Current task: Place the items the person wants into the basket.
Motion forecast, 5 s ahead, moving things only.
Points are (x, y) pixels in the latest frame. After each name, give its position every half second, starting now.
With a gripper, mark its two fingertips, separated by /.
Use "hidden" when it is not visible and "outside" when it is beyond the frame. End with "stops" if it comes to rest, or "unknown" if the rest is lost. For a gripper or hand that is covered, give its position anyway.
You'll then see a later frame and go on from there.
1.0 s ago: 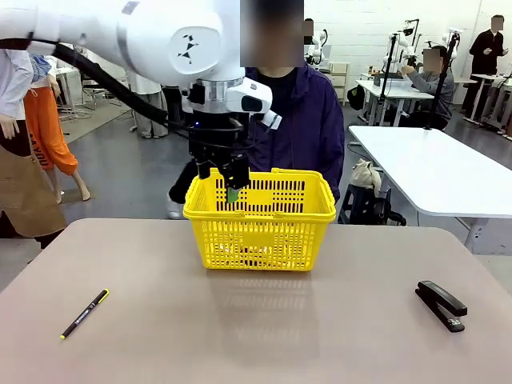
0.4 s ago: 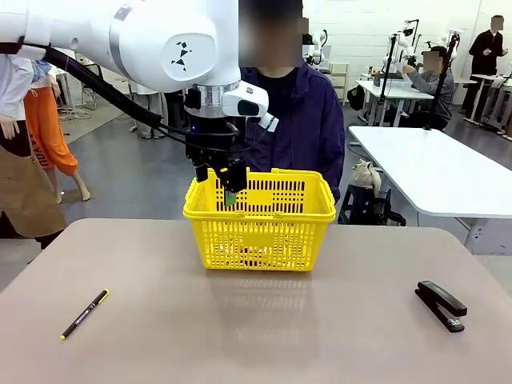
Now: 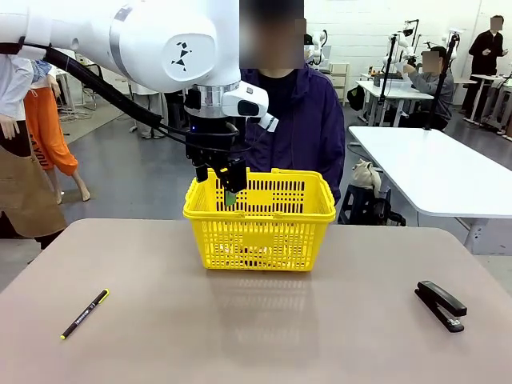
robot's left gripper: (228, 203)/(203, 181) (183, 139)/(172, 130) (55, 102)/(73, 91) (8, 103)/(30, 90) (21, 132)/(41, 118) (31, 136)/(49, 121) (32, 136)/(49, 122) (30, 137)/(48, 122) outside/(13, 128) stops

